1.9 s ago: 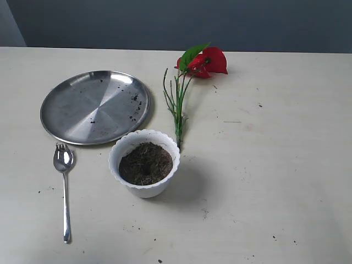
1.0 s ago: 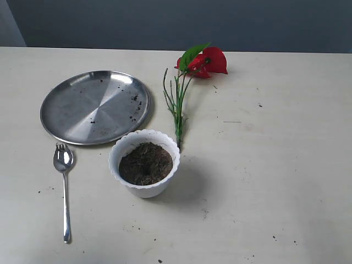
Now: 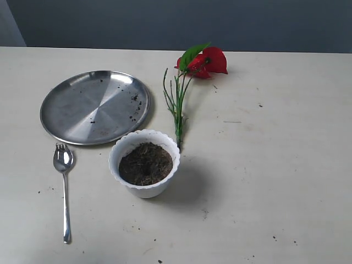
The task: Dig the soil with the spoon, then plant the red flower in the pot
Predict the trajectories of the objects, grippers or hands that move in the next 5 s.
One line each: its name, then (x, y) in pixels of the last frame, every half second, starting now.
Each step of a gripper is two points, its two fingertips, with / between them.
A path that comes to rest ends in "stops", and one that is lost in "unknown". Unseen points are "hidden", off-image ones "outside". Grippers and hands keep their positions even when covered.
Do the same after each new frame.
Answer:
metal spoon: (65, 189) (65, 189) (65, 189) (65, 189) (65, 189) (65, 190) (62, 192) (56, 177) (64, 189) stops
robot's right gripper: outside (105, 76)/(105, 76) (65, 142)/(86, 125) (53, 199)/(76, 180) (48, 211)/(73, 194) (49, 225)/(71, 209) (67, 218)/(70, 215) (75, 194)/(78, 191) (69, 171)/(69, 171) (49, 207)/(66, 189) (59, 211)/(77, 192)

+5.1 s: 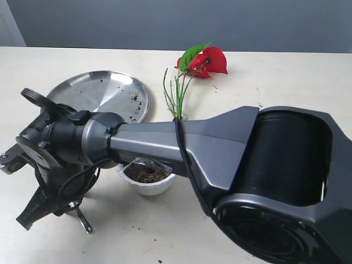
metal spoon: (64, 189) (62, 188) (67, 143) (82, 66) (112, 63) (148, 68) (166, 85) (185, 102) (186, 116) (181, 114) (176, 121)
robot's right gripper: (58, 212)/(77, 194) (69, 203)/(71, 201) (81, 166)/(83, 164) (109, 66)/(110, 64) (128, 49)/(127, 47) (186, 75)/(185, 73) (232, 98)/(231, 96) (212, 96)/(210, 94) (190, 121)/(189, 119) (181, 106)/(179, 105) (182, 111)/(180, 109)

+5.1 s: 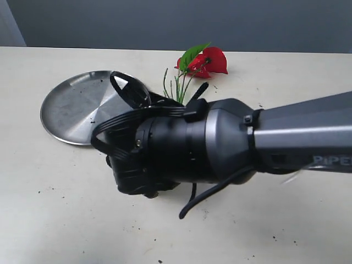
metal spoon: (175, 126) (176, 115) (175, 112) (169, 109) (133, 69) (101, 54) (93, 76) (94, 101) (95, 108) stops
robot's right gripper: (180, 118)/(178, 116) (178, 111)/(176, 110) (187, 97)/(185, 96) (182, 116)/(180, 115) (172, 77)/(172, 75) (106, 36)/(107, 34) (99, 94)/(100, 94) (104, 103)/(112, 99) (104, 60)/(118, 55) (158, 51)/(185, 51) (166, 68)/(191, 70)

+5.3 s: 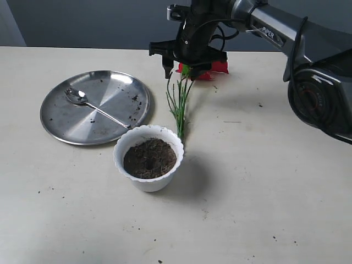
red flower with green leaf and stems: (189, 88) (189, 86) (174, 28) (144, 5) (128, 14) (134, 31) (143, 48) (148, 63) (158, 76) (153, 78) (147, 79)
robot's right gripper: (168, 76)/(192, 79) (182, 87)/(185, 87) outside outside outside (131, 26)/(134, 25) (144, 48)/(148, 47) (141, 70)/(144, 68) (155, 96)/(157, 95) (152, 99)/(155, 97) (147, 106)/(150, 105)

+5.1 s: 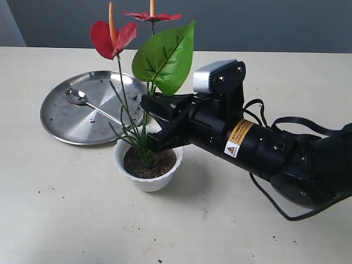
red flower with green leaf and stems: (146, 80) (149, 80) (157, 80) (164, 80) (178, 80) (180, 80) (179, 80) (173, 79) (177, 80) (182, 82) (183, 82)
robot's right gripper: (146, 107)/(148, 106) (147, 111)/(150, 110) (157, 112)/(160, 111) (164, 113)/(167, 112) (163, 115)/(167, 113) (162, 149)/(179, 140) (159, 145)/(176, 136) (153, 140)/(176, 128) (151, 127)/(175, 115) (154, 121)/(179, 108) (155, 121)/(179, 107)

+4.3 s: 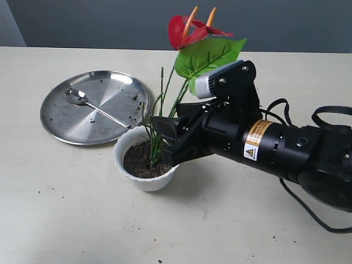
robot's right gripper: (154, 123)/(179, 110) (154, 121)/(179, 108) (167, 115)/(193, 100) (220, 74)/(222, 73) (287, 63)/(287, 63) (318, 31)/(318, 31) outside outside outside outside outside

